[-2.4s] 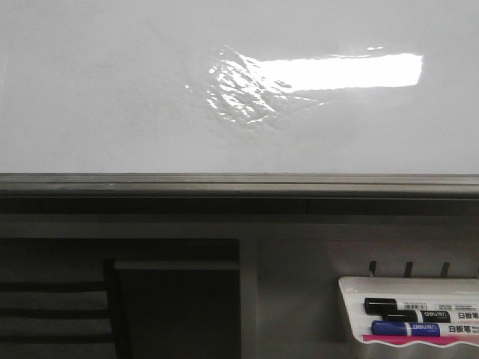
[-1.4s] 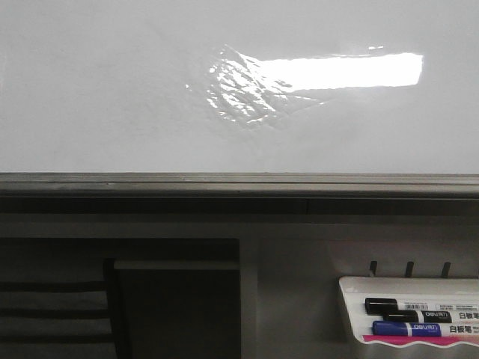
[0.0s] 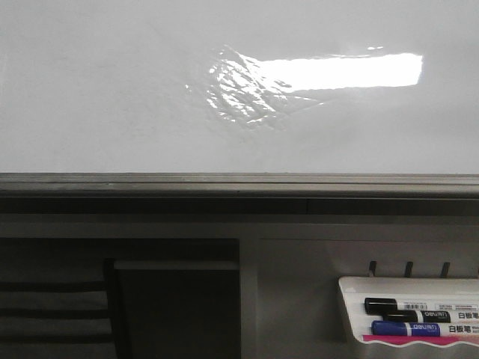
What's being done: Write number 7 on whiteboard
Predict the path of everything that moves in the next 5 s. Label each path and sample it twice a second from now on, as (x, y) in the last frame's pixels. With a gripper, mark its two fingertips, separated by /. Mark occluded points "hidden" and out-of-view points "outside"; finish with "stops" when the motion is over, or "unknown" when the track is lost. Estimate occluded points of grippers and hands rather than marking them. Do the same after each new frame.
white marker with taped red magnet: hidden hidden hidden hidden hidden hidden (16, 64) (84, 70) (127, 81) (154, 87) (155, 87)
left gripper: outside outside outside outside (0, 61)/(0, 114) (2, 67)/(0, 115) outside (54, 86)/(50, 123) (105, 95)/(97, 135) (136, 101)/(125, 142) (137, 100)/(125, 141)

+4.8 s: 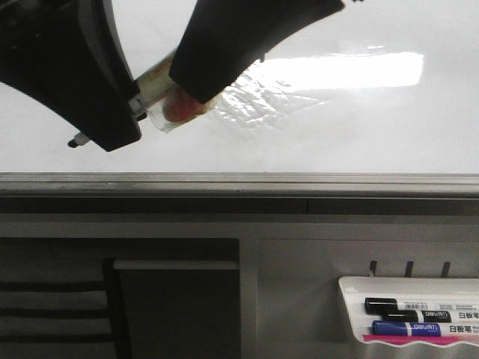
white marker with taped red magnet: (154, 87) (157, 86) (199, 71) (348, 6) (369, 18) (322, 47) (314, 60) (336, 61) (337, 85) (349, 72) (370, 27)
left gripper: (136, 101)/(125, 142) (137, 98)/(126, 141) (139, 93)/(126, 144) outside outside outside outside outside outside outside (251, 44)/(259, 72)
right gripper: (187, 88)/(199, 64) (189, 83)/(200, 63) (193, 85)/(205, 64) outside (392, 17)/(401, 6) (333, 46)/(345, 36) (322, 58)/(335, 49) (348, 57)/(361, 49) (347, 80)/(361, 73) (369, 66)/(382, 56) (410, 22)/(419, 4)

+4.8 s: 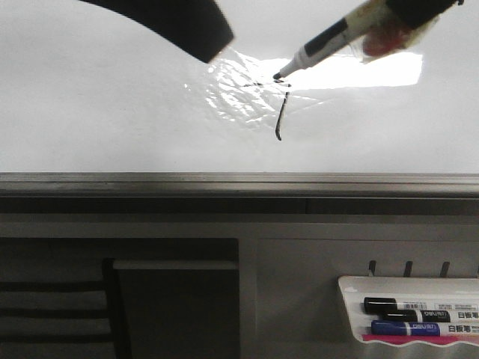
white marker with taped red magnet: (367, 21) (374, 36) (368, 31) (364, 29) (244, 32) (106, 37) (16, 52) (15, 57) stops
left gripper: (213, 26)/(220, 49) (308, 71)/(317, 106) (312, 60)/(320, 96) (312, 58)/(319, 97) (207, 52)/(211, 91) (87, 46)/(87, 88) (12, 46)/(7, 105) (19, 49)/(15, 110) outside outside outside
right gripper: (404, 15)/(413, 0) (419, 31)/(427, 9) (411, 26)/(420, 5) (408, 23)/(419, 2) outside outside outside outside outside outside outside

